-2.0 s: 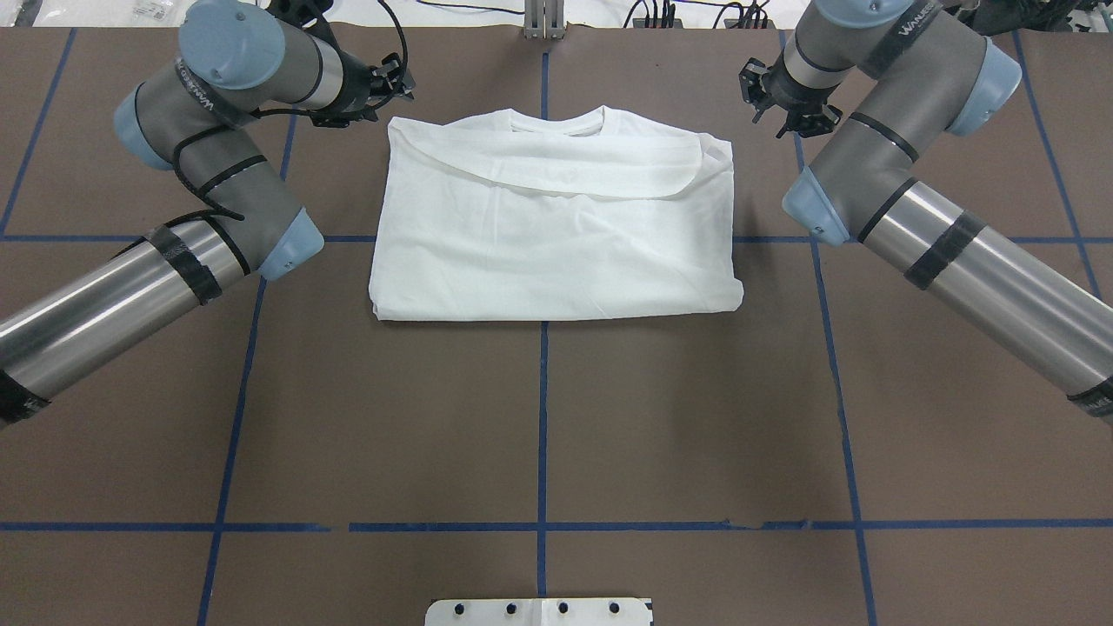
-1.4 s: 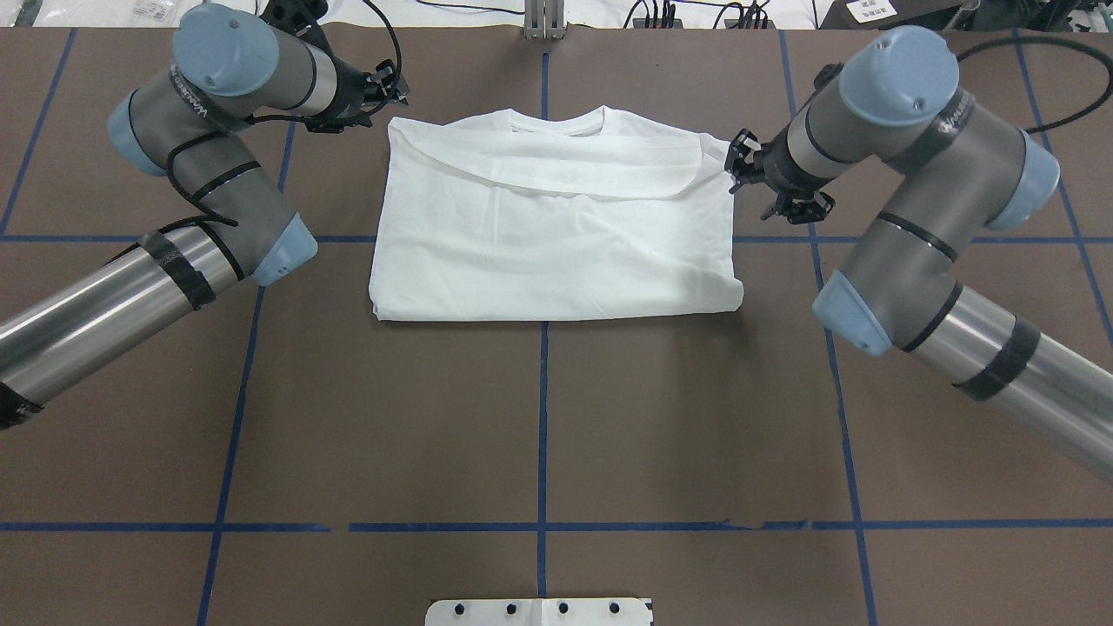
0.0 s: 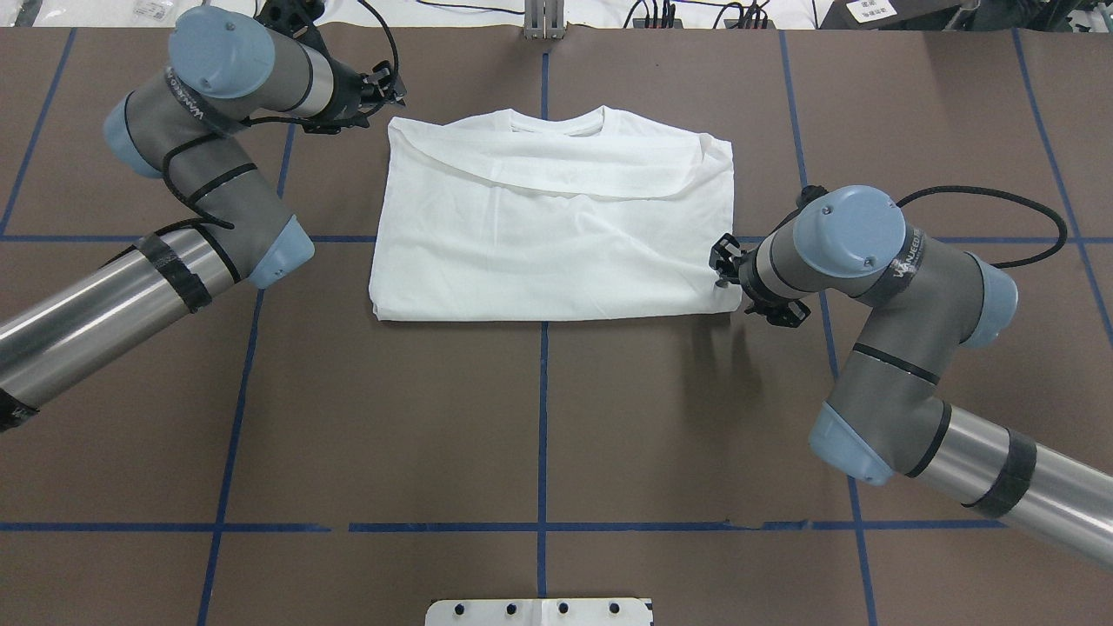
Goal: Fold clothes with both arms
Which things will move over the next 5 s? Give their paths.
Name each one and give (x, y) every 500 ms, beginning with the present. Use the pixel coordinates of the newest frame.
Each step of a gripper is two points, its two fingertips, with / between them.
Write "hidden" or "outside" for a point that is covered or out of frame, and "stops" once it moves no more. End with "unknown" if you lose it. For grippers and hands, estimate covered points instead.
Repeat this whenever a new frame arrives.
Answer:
white T-shirt: (556, 219) (560, 224) (617, 290) (681, 401) (701, 442) (701, 442) (701, 442) (691, 435) (673, 424) (607, 346) (570, 303)
robot's left gripper: (368, 120)/(401, 102) (370, 118)/(403, 100) (371, 118)/(404, 100) (402, 182)/(436, 161) (448, 327)/(486, 298) (475, 431)/(520, 397) (481, 428)/(518, 401) (488, 403)/(502, 392) (460, 300)/(461, 300) (459, 158)/(459, 158) (459, 126)/(467, 122)
robot's right gripper: (721, 281)/(750, 307) (729, 291)/(731, 293) (766, 412)/(768, 414) outside (750, 590)/outside (755, 339)/(809, 402) (778, 282)/(831, 340) (783, 270)/(835, 329) (781, 263)/(833, 322) (762, 263)/(813, 321) (691, 298)/(745, 349)

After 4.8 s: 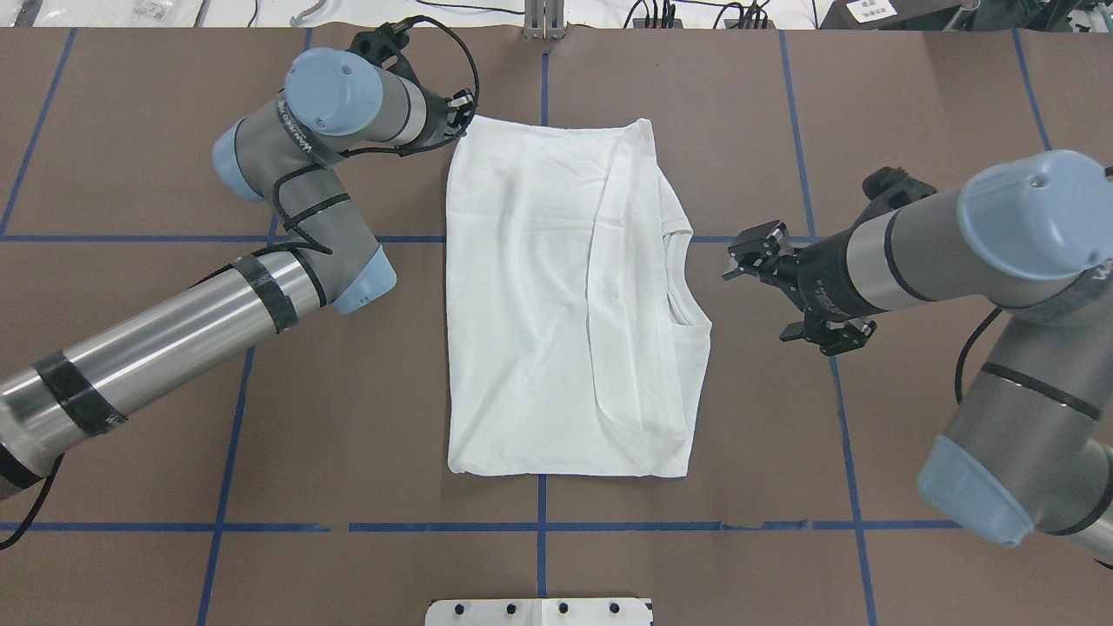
robot's left gripper: (460, 132)/(462, 131) (435, 132)/(465, 114) (403, 131)/(435, 111) (395, 133)/(426, 113) stops
robot's right gripper: (730, 275)/(782, 330) (653, 335)/(709, 381) (597, 384)/(658, 419) (572, 373)/(632, 401) (583, 385)/(644, 409) (609, 433)/(672, 456) (641, 470)/(705, 495) (647, 454)/(704, 492) (642, 438)/(684, 491) (636, 418)/(674, 469) (630, 408)/(666, 458)

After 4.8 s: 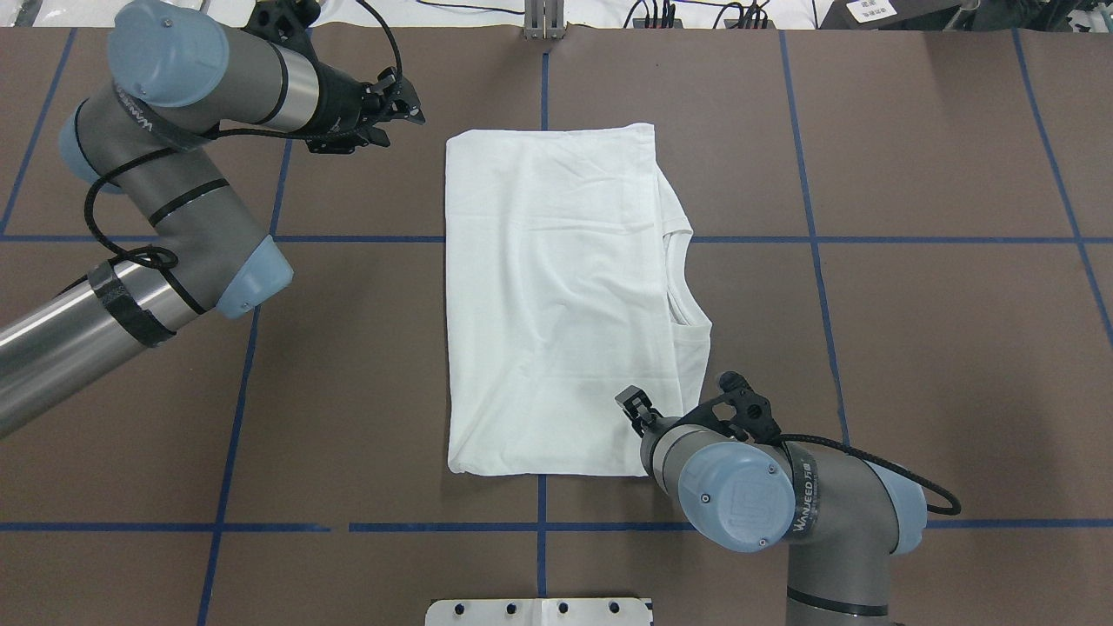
robot's left gripper: (389, 138)/(421, 117) (389, 139)/(422, 118) (390, 140)/(422, 119) (390, 140)/(422, 119) (389, 139)/(422, 118) (385, 142)/(418, 121) (391, 148)/(424, 125) (420, 284)/(451, 259) (438, 407)/(470, 384) (451, 457)/(480, 437) (454, 469)/(478, 453)
robot's right gripper: (631, 409)/(667, 459) (634, 411)/(670, 462) (640, 429)/(676, 481) (639, 436)/(675, 488) (640, 440)/(663, 474) (650, 448)/(654, 454) (650, 441)/(652, 443) stops

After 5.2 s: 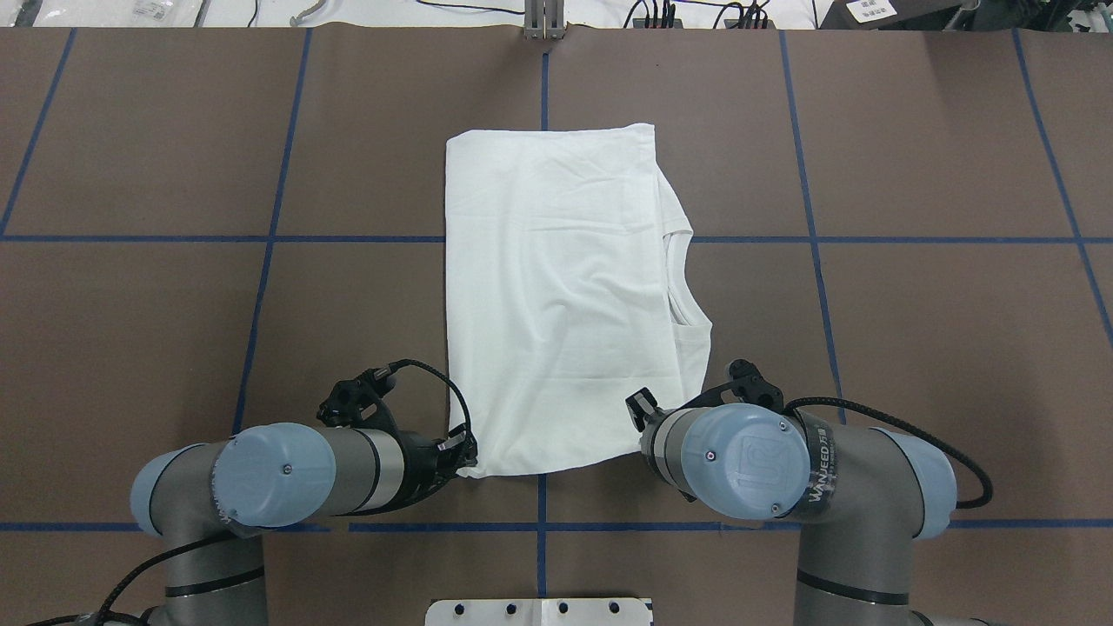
white T-shirt: (570, 299) (577, 323) (584, 347) (591, 370) (592, 344) (593, 313) (595, 283) (598, 273) (603, 267) stops
robot's left gripper: (455, 469)/(476, 454) (461, 465)/(462, 463) (434, 482)/(436, 480) (451, 497)/(453, 495) (492, 380)/(494, 378) (493, 263)/(494, 261) (489, 202)/(492, 199) (437, 150)/(469, 128) (403, 155)/(438, 139) (267, 150)/(304, 150) (59, 117)/(96, 131)
robot's right gripper: (649, 439)/(650, 442) (653, 439)/(655, 442) (670, 485)/(673, 488) (678, 512)/(681, 516) (688, 405)/(690, 408) (675, 285)/(677, 288) (665, 214)/(667, 216) (686, 140)/(705, 156) (764, 89)/(818, 117) (930, 83)/(993, 95) outside

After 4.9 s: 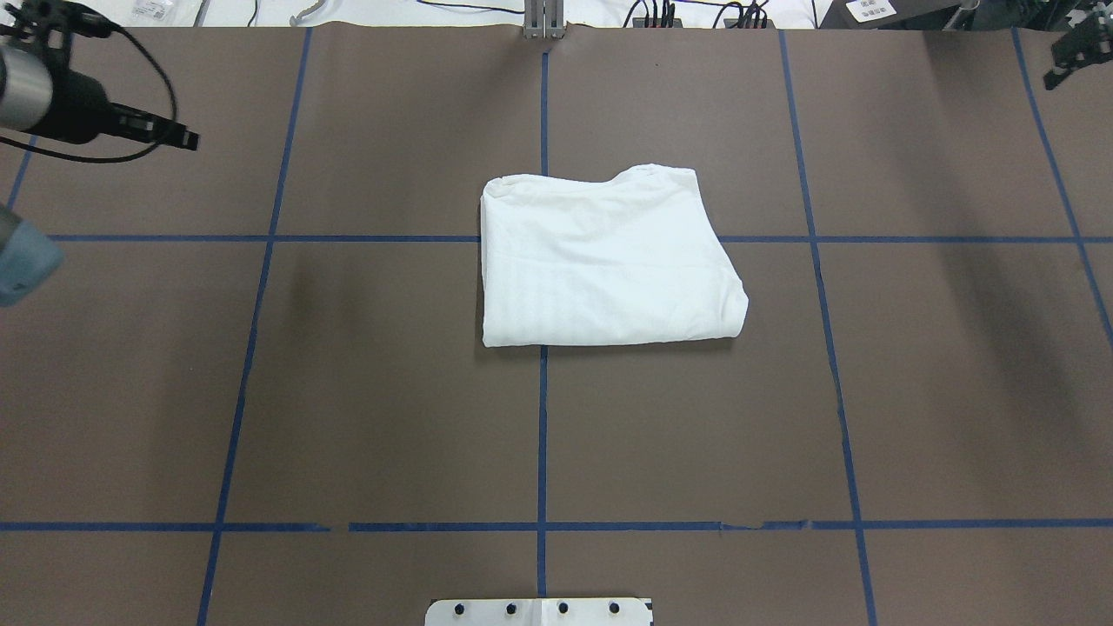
robot's left gripper: (108, 126)/(145, 138) outside outside outside outside outside stops
robot's right gripper: (1087, 96)/outside outside outside outside outside outside outside outside outside outside outside

